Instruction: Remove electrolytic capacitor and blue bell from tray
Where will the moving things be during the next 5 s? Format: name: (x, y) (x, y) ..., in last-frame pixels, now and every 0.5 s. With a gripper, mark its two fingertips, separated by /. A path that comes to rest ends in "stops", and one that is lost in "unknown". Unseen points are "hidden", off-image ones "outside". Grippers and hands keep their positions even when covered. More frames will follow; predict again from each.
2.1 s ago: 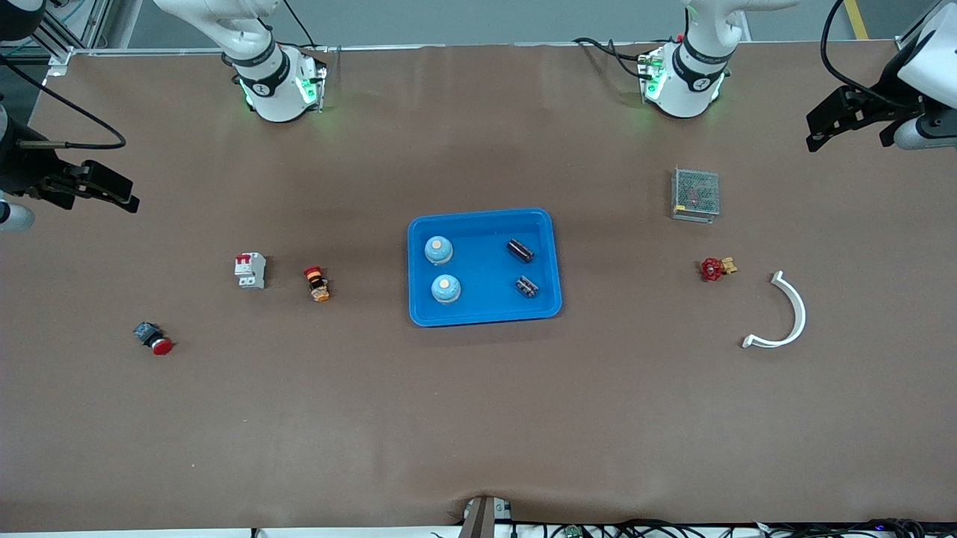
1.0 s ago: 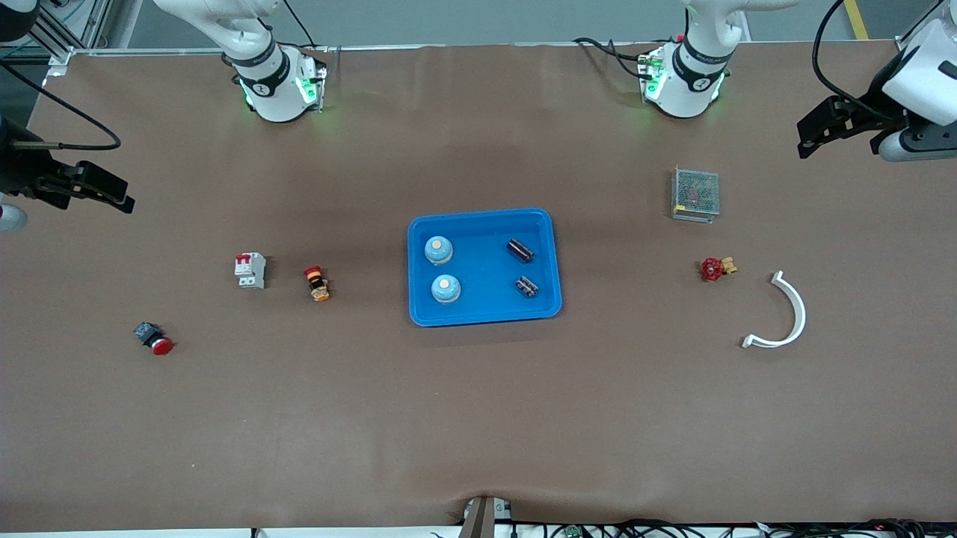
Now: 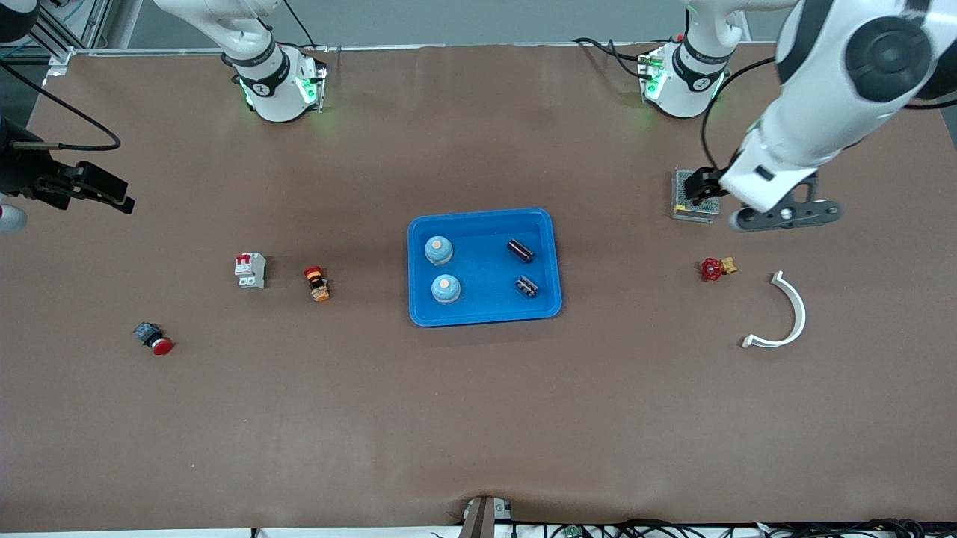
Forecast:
robot's left gripper: (694, 202)/(749, 196) (630, 214)/(680, 202) (578, 219)/(622, 200) (526, 231)/(562, 209) (515, 246)/(538, 228) (511, 253)/(529, 237) (514, 251)/(524, 242) (516, 260)/(524, 252) (559, 267)/(569, 258) (637, 282)/(647, 273) (673, 283)/(683, 275)
robot's right gripper: (71, 205)/(130, 208) (71, 214)/(129, 218) (164, 230)/(207, 251) (275, 231)/(293, 272) (363, 259)/(366, 300) (413, 262)/(414, 301) (439, 255)/(442, 292) (438, 264)/(439, 300) (440, 272)/(441, 308) (445, 278)/(446, 303) (428, 278)/(435, 303)

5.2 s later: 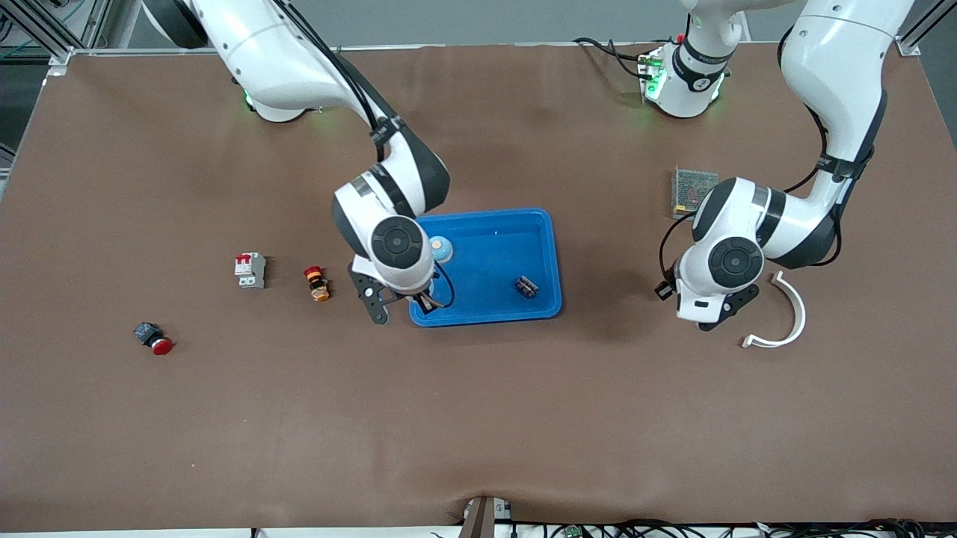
blue bell: (428, 288) (343, 281) (281, 265) (282, 281) (282, 296) (280, 311) (279, 320) stops
robot's left gripper: (671, 281)/(681, 273) (673, 261)/(684, 254) (672, 244)/(683, 237) (681, 245)/(691, 239) (679, 245)/(690, 238) (673, 258)/(700, 240) (679, 273)/(713, 250) (659, 277)/(693, 252) (617, 278)/(649, 252) (563, 274)/(592, 246) (516, 275)/(543, 245)
robot's right gripper: (410, 275)/(423, 299) (328, 276)/(351, 296) (268, 258)/(292, 273) (267, 276)/(289, 290) (256, 292)/(277, 305) (268, 311)/(288, 324) (260, 314)/(285, 331) (278, 303)/(299, 335) (349, 284)/(359, 321) (397, 259)/(402, 296) (416, 243)/(421, 278)

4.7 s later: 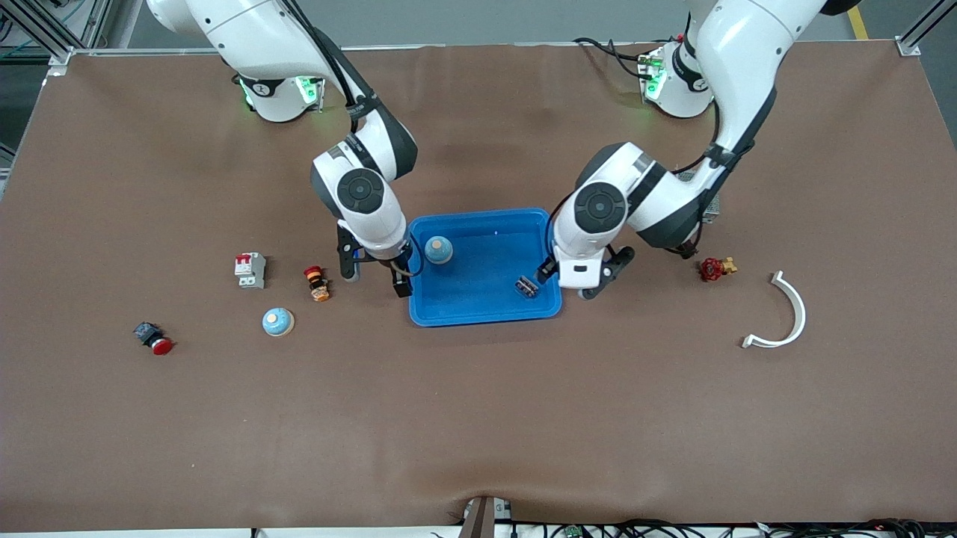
blue bell: (438, 250) (438, 250) (438, 250) (438, 253) (428, 256) (418, 260) (401, 265) (345, 277) (273, 285) (227, 294) (200, 305)
robot's left gripper: (546, 273)/(574, 245) (505, 275)/(531, 245) (504, 282)/(526, 250) (516, 293)/(533, 266) (519, 290)/(531, 271) (522, 290)/(529, 279) (531, 290)/(539, 278) (571, 288)/(581, 276) (603, 288)/(615, 276) (643, 290)/(655, 278) (674, 294)/(686, 283)
robot's right gripper: (402, 252)/(407, 288) (422, 239)/(427, 274) (432, 236)/(437, 270) (435, 241)/(439, 264) (435, 241)/(440, 264) (432, 243)/(439, 265) (391, 254)/(406, 274) (329, 270)/(350, 287) (257, 281)/(281, 294) (209, 291)/(235, 300) (181, 304)/(206, 311)

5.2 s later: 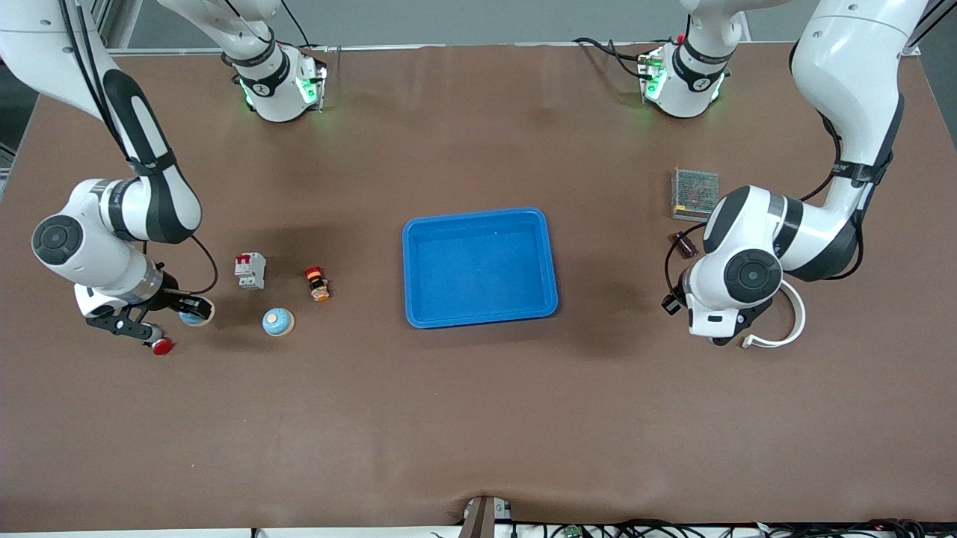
robot's left gripper: (676, 294)/(687, 284) (699, 304)/(711, 295) (710, 302)/(722, 294) (710, 300)/(722, 292) (704, 303)/(724, 290) (697, 315)/(730, 292) (687, 310)/(723, 284) (681, 308)/(717, 279) (680, 303)/(719, 275) (675, 297)/(714, 269) (667, 294)/(707, 267)
robot's right gripper: (179, 308)/(204, 315) (182, 312)/(207, 318) (189, 315)/(213, 321) (177, 312)/(213, 321) (148, 297)/(189, 307) (115, 278)/(165, 285) (85, 251)/(140, 258) (83, 230)/(143, 235) (50, 201)/(115, 207) (41, 193)/(106, 198) (77, 184)/(135, 185)

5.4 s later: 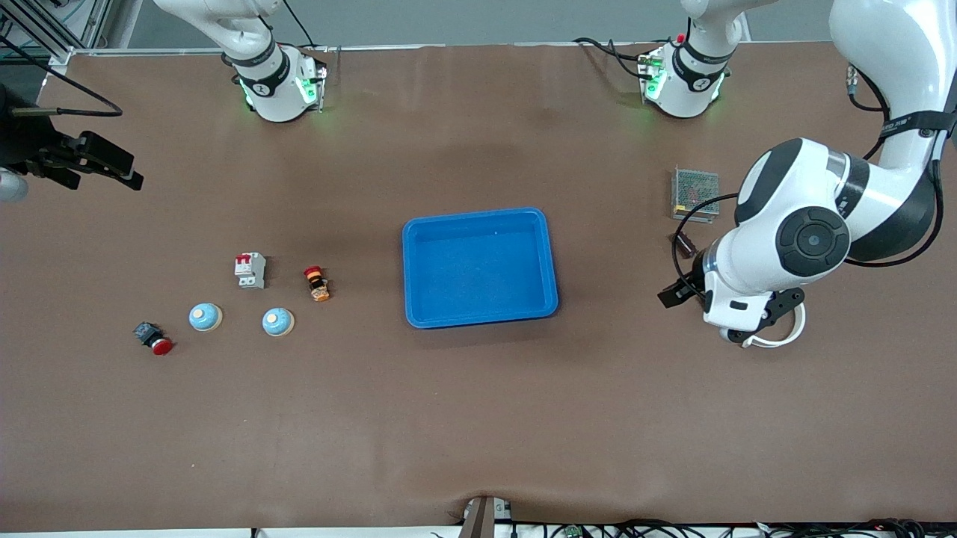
robot's left gripper: (670, 293)/(710, 266) (678, 291)/(721, 265) (700, 281)/(749, 260) (735, 256)/(794, 241) (752, 218)/(815, 205) (799, 196)/(866, 191) (809, 185)/(876, 183) (812, 175)/(878, 171) stops
robot's right gripper: (82, 184)/(139, 184) (78, 184)/(138, 185) (80, 185)/(140, 186) (80, 185)/(139, 186) (79, 185)/(139, 186) (79, 185)/(139, 186) (78, 187)/(138, 188) (77, 185)/(136, 186) (61, 180)/(122, 182) stops

